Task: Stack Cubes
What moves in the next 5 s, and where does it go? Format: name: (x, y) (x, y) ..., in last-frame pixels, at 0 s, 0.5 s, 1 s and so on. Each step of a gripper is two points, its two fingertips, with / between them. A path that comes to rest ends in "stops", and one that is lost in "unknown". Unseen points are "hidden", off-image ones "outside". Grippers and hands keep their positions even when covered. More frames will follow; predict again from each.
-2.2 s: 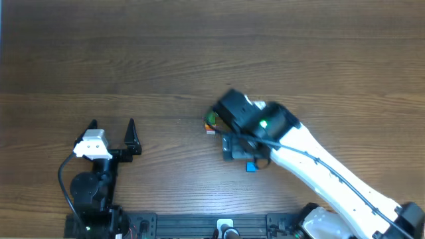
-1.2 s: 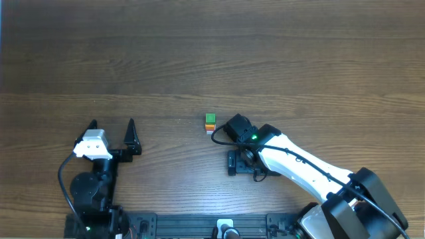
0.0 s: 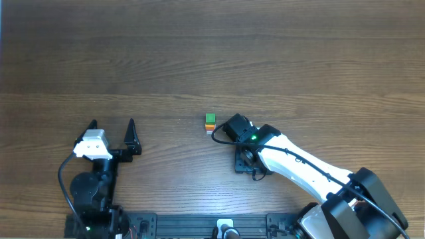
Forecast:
robot's right gripper: (243, 166)/(259, 167) (245, 166)/(255, 167) (245, 166)/(255, 167) (245, 166)/(255, 167) (244, 165)/(254, 166) (246, 166)/(252, 167) (247, 166)/(251, 166) (237, 136)/(242, 136) (217, 113)/(222, 113) (207, 115)/(212, 115) (207, 116)/(212, 116)

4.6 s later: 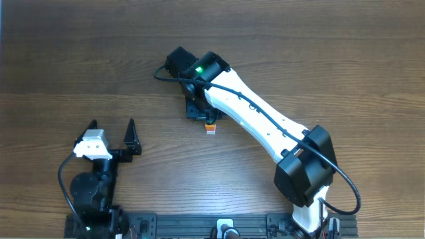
robot's right gripper: (207, 115)/(212, 115) (207, 116)/(212, 116) (207, 118)/(212, 117) (207, 117)/(211, 117) (207, 116)/(211, 116) (207, 116)/(211, 116) (196, 118)/(225, 118) (197, 116)/(231, 114) (256, 128)/(297, 127) (274, 124)/(311, 124) (293, 127)/(330, 127)

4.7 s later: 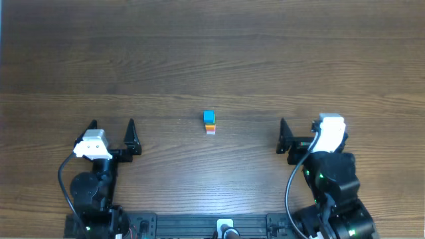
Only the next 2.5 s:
robot's right gripper: (284, 120)/(321, 120) (293, 124)/(329, 122) (287, 121)/(323, 118) stops

